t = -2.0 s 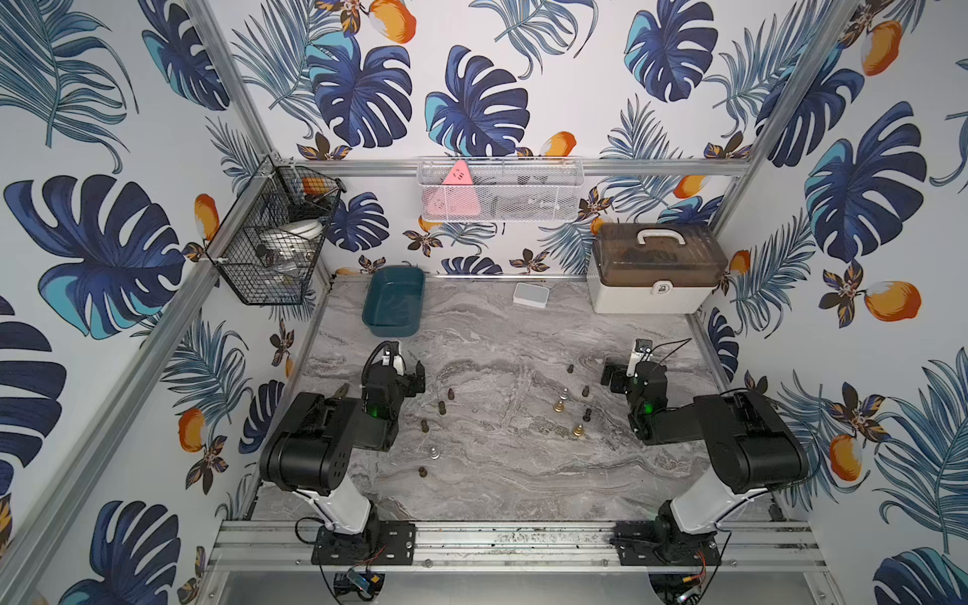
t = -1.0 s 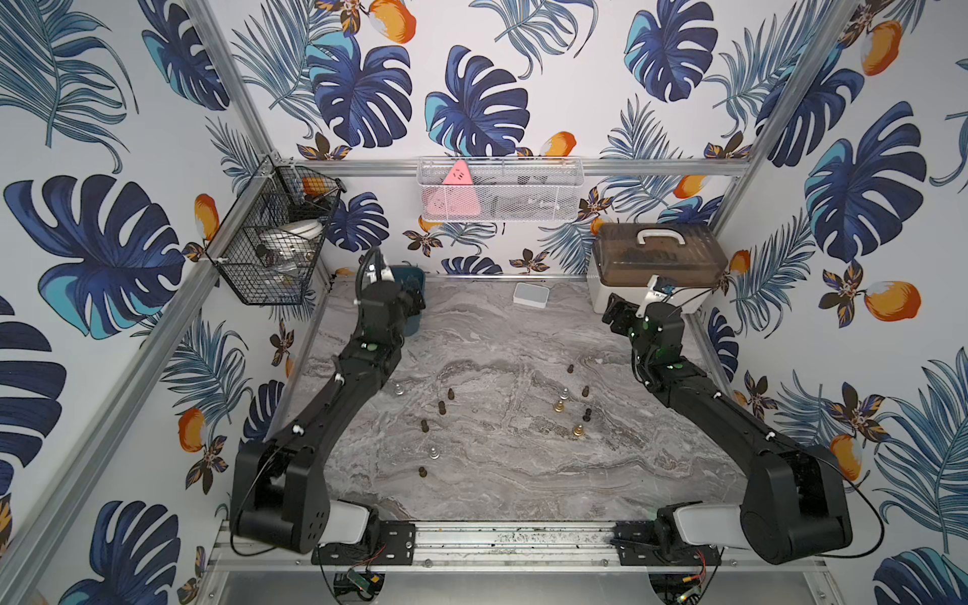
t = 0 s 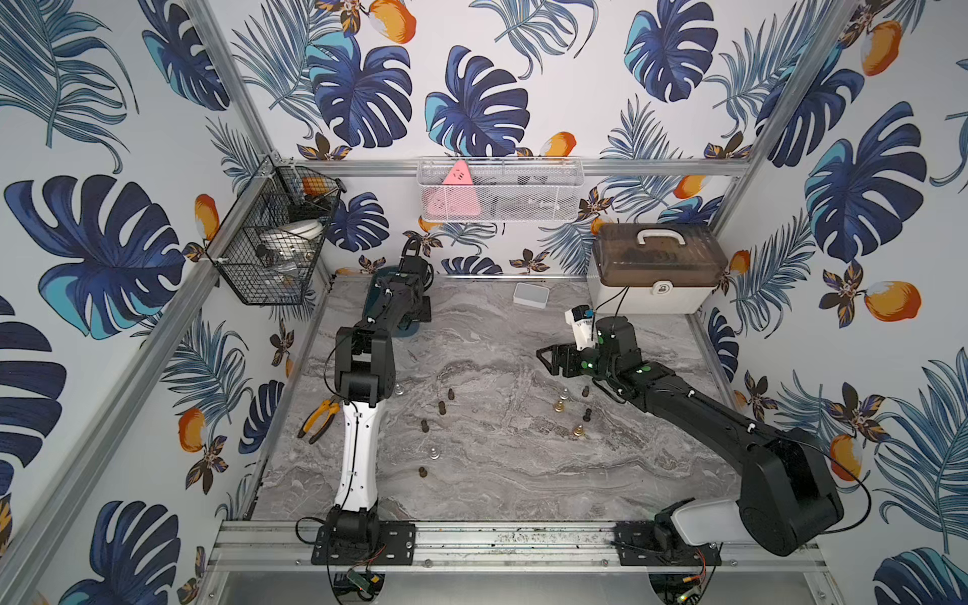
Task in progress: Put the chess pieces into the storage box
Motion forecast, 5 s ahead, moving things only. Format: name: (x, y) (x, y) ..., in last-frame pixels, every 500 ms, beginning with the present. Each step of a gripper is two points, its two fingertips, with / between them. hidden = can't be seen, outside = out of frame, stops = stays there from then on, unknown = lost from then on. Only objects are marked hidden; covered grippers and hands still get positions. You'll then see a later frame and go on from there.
teal storage box: (393, 299) (398, 302) (427, 304) (471, 334) (498, 361) (499, 366) (499, 368) (499, 368) (499, 368) (510, 375) (511, 396)
robot's left gripper: (402, 318)/(422, 317) (423, 315)/(426, 315) (457, 316)/(460, 316) (497, 354)/(500, 355) (525, 379)/(528, 380) (524, 374)/(538, 377) (447, 341)/(468, 337) (404, 380)/(428, 374) stops
robot's right gripper: (537, 353)/(561, 350) (537, 353)/(561, 350) (540, 354)/(565, 350) (545, 351)/(571, 348) (548, 351)/(575, 348) (551, 351)/(579, 350) (534, 344)/(560, 346) (520, 365)/(541, 366) (524, 374)/(529, 374) (536, 381)/(538, 382) (540, 402)/(542, 402)

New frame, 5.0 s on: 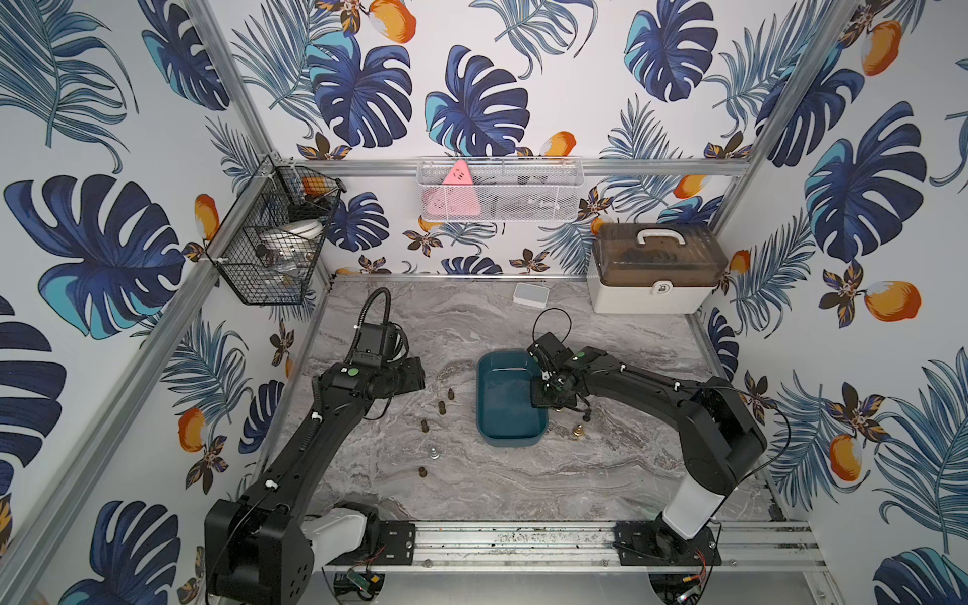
robot's left gripper: (401, 379)/(424, 374) (401, 380)/(424, 375) (390, 377)/(412, 371) (385, 383)/(404, 378) (389, 386)/(405, 383) (392, 386)/(403, 384) (396, 387)/(401, 386) (418, 364)/(423, 363) (488, 357)/(493, 358) (497, 372)/(502, 373) (494, 373)/(498, 374)
robot's right gripper: (540, 402)/(542, 402) (536, 402)/(546, 403) (530, 372)/(548, 370) (502, 401)/(516, 391) (499, 401)/(512, 390) (498, 403)/(511, 391) (499, 401)/(512, 389) (500, 401)/(524, 384) (546, 367)/(575, 366) stops

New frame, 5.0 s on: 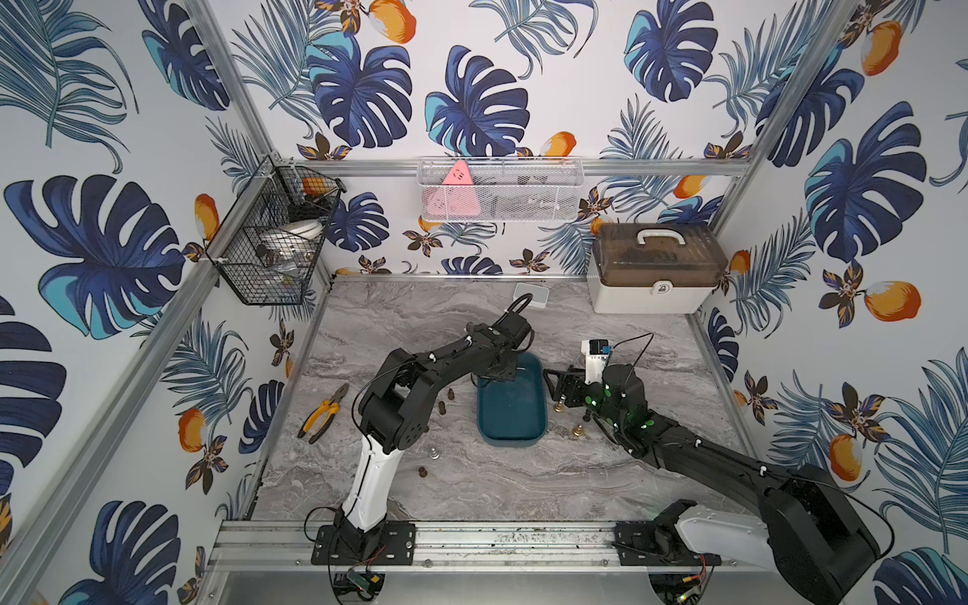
robot's left gripper: (494, 373)/(498, 373) (494, 369)/(499, 370) (490, 367)/(501, 369) (486, 366)/(507, 369) (497, 390)/(517, 396) (498, 388)/(518, 393) (498, 388)/(518, 394) (498, 389)/(518, 394) (496, 389)/(517, 395) (477, 378)/(498, 380) (452, 384)/(472, 384)
robot's right gripper: (544, 372)/(570, 371) (544, 372)/(570, 371) (544, 369)/(570, 368) (571, 333)/(590, 340) (570, 358)/(585, 360) (564, 362)/(575, 363) (565, 365)/(573, 366) (566, 365)/(572, 365) (567, 365)/(572, 365) (565, 355)/(569, 355) (510, 366)/(515, 365)

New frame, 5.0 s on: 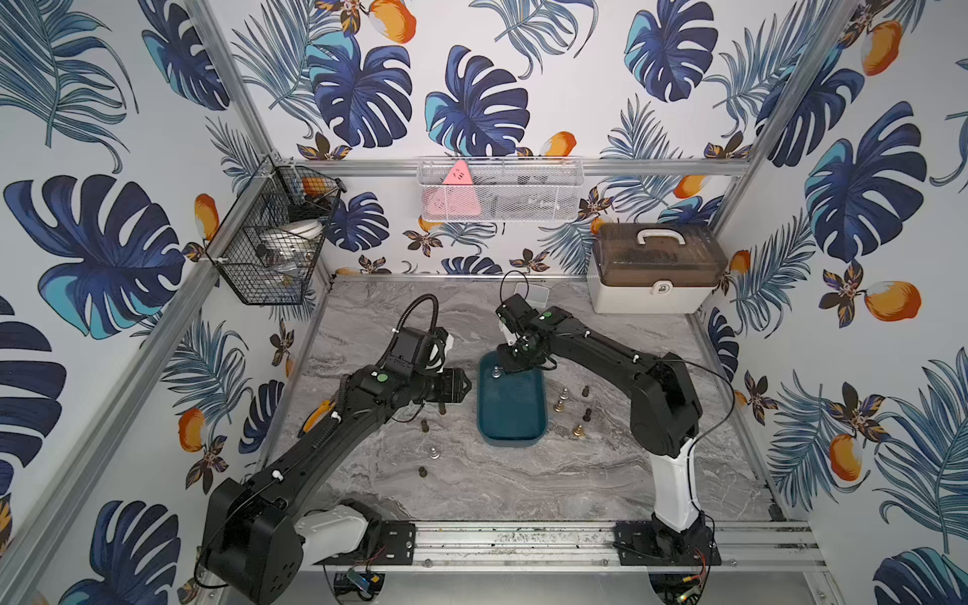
robot's left gripper: (451, 385)/(471, 385) (444, 381)/(465, 383) (444, 382)/(465, 383) (444, 382)/(465, 383) (444, 382)/(465, 383) (443, 382)/(464, 383) (486, 388)/(506, 397) (501, 403)/(520, 417) stops
robot's right gripper: (508, 367)/(512, 366) (507, 374)/(511, 373) (509, 370)/(513, 369) (508, 371)/(512, 370) (506, 373)/(512, 371) (503, 362)/(519, 358) (573, 363)/(591, 364) (559, 381)/(574, 381) (557, 385)/(570, 384) stops

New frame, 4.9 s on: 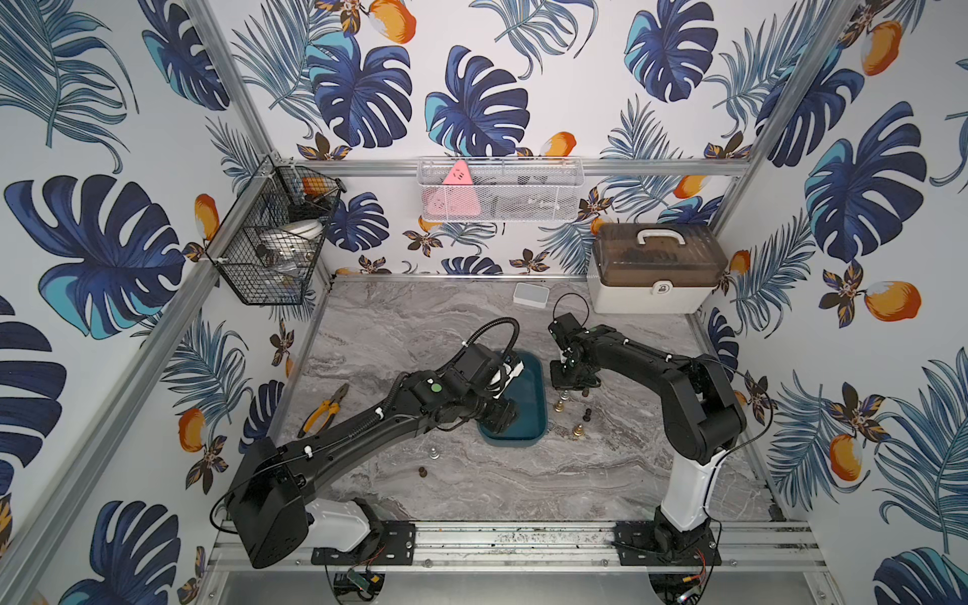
silver chess piece: (564, 393) (564, 393) (564, 393) (564, 393) hidden hidden (523, 376) stops
robot's left gripper: (500, 403)/(519, 417) (499, 402)/(518, 416) (499, 403)/(518, 417) (497, 402)/(516, 416) (487, 392)/(507, 404) (473, 385)/(494, 392) (473, 385)/(494, 392) (473, 385)/(494, 392) (473, 385)/(494, 392) (473, 385)/(494, 392) (462, 376)/(483, 380)
robot's right gripper: (562, 387)/(567, 387) (561, 389)/(567, 388) (561, 390)/(569, 389) (562, 390)/(567, 390) (557, 364)/(562, 363) (520, 362)/(524, 361) (520, 369)/(524, 367) (520, 372)/(525, 371) (520, 371)/(524, 370) (518, 370)/(528, 368) (522, 356)/(543, 351)

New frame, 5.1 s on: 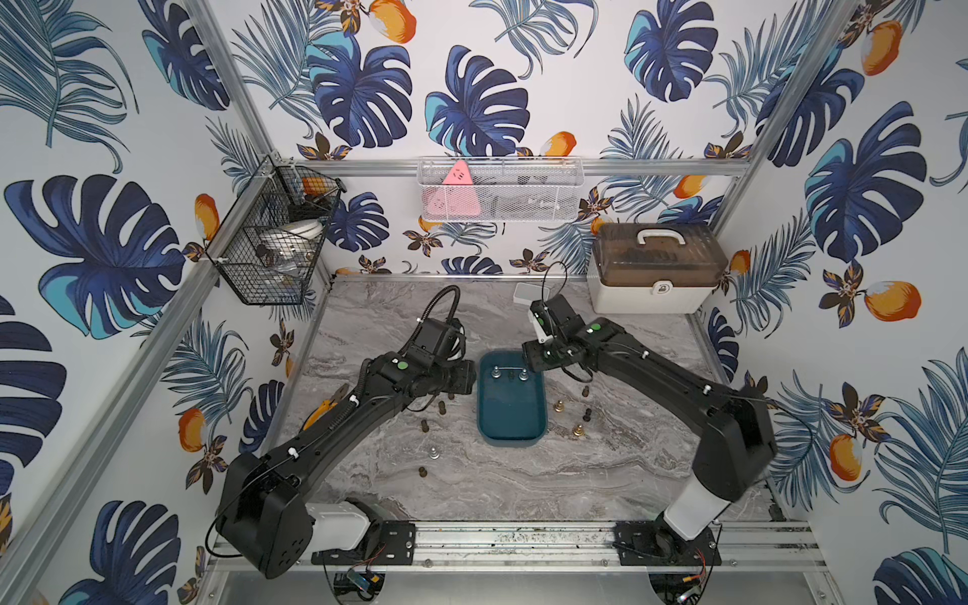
robot's left gripper: (454, 374)/(476, 377) (432, 387)/(450, 387) (434, 403)/(451, 404) (437, 405)/(449, 405) (438, 405)/(448, 405) (438, 405)/(445, 405) (439, 399)/(444, 399) (479, 374)/(485, 375) (496, 377)/(501, 379) stops
robot's right gripper: (523, 360)/(546, 355) (513, 393)/(532, 382) (506, 400)/(520, 384) (505, 400)/(520, 384) (503, 401)/(519, 384) (502, 402)/(518, 384) (503, 402)/(518, 385) (524, 391)/(545, 378) (530, 384)/(553, 373) stops

